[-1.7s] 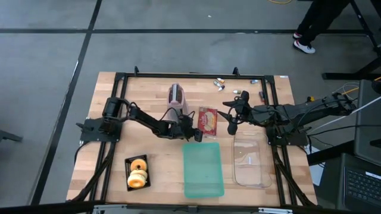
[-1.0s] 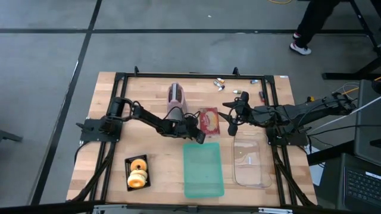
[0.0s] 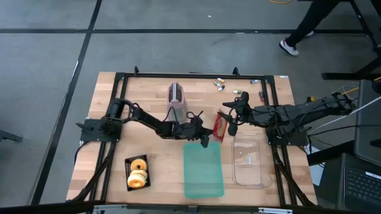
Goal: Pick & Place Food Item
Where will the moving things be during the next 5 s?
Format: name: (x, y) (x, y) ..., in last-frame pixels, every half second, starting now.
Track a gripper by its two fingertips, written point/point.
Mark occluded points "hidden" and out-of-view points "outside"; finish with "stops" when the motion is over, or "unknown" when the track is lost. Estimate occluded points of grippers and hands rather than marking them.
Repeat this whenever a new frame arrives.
red snack packet: (220, 128) (222, 130) (221, 131) (214, 130) (206, 128) (206, 128) (206, 128) (206, 128) (206, 128) (207, 128) (208, 125)
robot's left gripper: (214, 131)/(214, 131) (222, 132)/(222, 132) (223, 131)/(223, 131) (218, 129)/(218, 129) (209, 134)/(209, 134) (194, 123)/(196, 131) (183, 128)/(180, 135) (186, 133)/(182, 140) (193, 135)/(189, 141) (198, 136)/(194, 142) (196, 133)/(196, 133)

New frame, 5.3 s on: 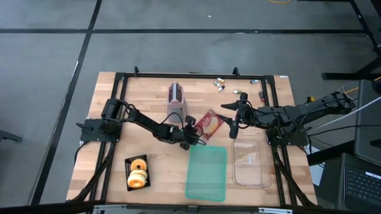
red snack packet: (209, 124) (206, 119) (201, 124) (207, 123) (208, 133) (210, 141) (212, 148) (214, 151) (212, 154) (212, 156) (215, 162)
robot's left gripper: (196, 130)/(196, 130) (198, 119)/(198, 119) (202, 114)/(202, 114) (207, 115)/(207, 115) (210, 121)/(210, 121) (211, 132)/(211, 132) (214, 141)/(214, 141) (214, 143)/(214, 144) (210, 147)/(210, 147) (210, 149)/(210, 149) (210, 160)/(210, 160)

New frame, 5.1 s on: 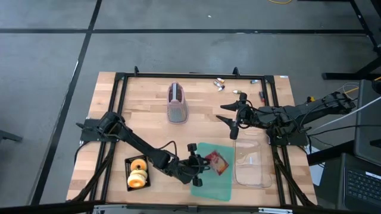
red snack packet: (216, 163) (215, 165) (214, 168) (214, 170) (213, 172) (208, 171) (192, 166) stops
green plastic tray: (213, 172) (213, 172) (213, 172) (213, 172) (212, 172) (209, 171) (199, 166) stops
robot's left gripper: (211, 160)/(211, 162) (211, 155)/(213, 166) (209, 150)/(210, 161) (207, 149)/(207, 159) (205, 153)/(205, 155) (198, 157)/(198, 157) (195, 152)/(195, 152) (200, 148)/(200, 148) (215, 149)/(215, 149) (222, 152)/(222, 152) (221, 154)/(221, 154)

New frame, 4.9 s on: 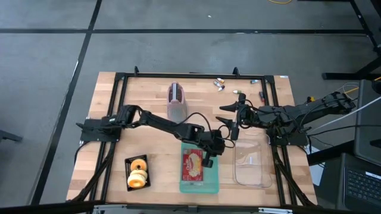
red snack packet: (192, 165) (190, 166) (183, 167) (174, 169) (176, 166) stops
green plastic tray: (199, 166) (197, 167) (189, 168) (180, 169) (183, 166) stops
robot's left gripper: (221, 154)/(221, 154) (214, 154)/(214, 154) (206, 154)/(206, 154) (193, 151)/(193, 152) (199, 145)/(199, 145) (214, 124)/(214, 124) (206, 95)/(206, 95) (183, 64)/(184, 64) (159, 53)/(161, 53) (162, 60)/(166, 63) (152, 53)/(157, 55)
robot's right gripper: (216, 117)/(218, 108) (216, 117)/(218, 108) (216, 118)/(218, 109) (216, 118)/(218, 109) (216, 118)/(218, 109) (219, 113)/(222, 102) (211, 94)/(214, 85) (219, 66)/(224, 59) (227, 62)/(233, 57) (231, 57)/(237, 52) (235, 58)/(241, 53)

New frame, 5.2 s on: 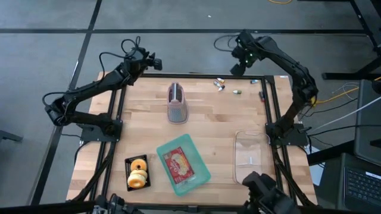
robot's right gripper: (237, 72)/(242, 67) (236, 76)/(241, 68) (243, 89)/(248, 81) (238, 94)/(241, 86) (238, 100)/(240, 91) (237, 97)/(239, 88) (237, 98)/(239, 90) (238, 97)/(239, 93) (230, 93)/(231, 92) (214, 76)/(215, 75) (244, 109)/(245, 108)

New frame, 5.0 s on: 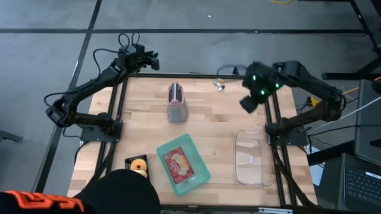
robot's right gripper: (244, 109)/(245, 108) (245, 135)/(246, 134) (244, 146)/(245, 146) (240, 147)/(245, 146) (237, 138)/(241, 138) (237, 92)/(241, 93) (222, 83)/(227, 79) (223, 86)/(224, 81) (223, 82)/(222, 77) (223, 88)/(223, 83) (221, 92)/(220, 87)

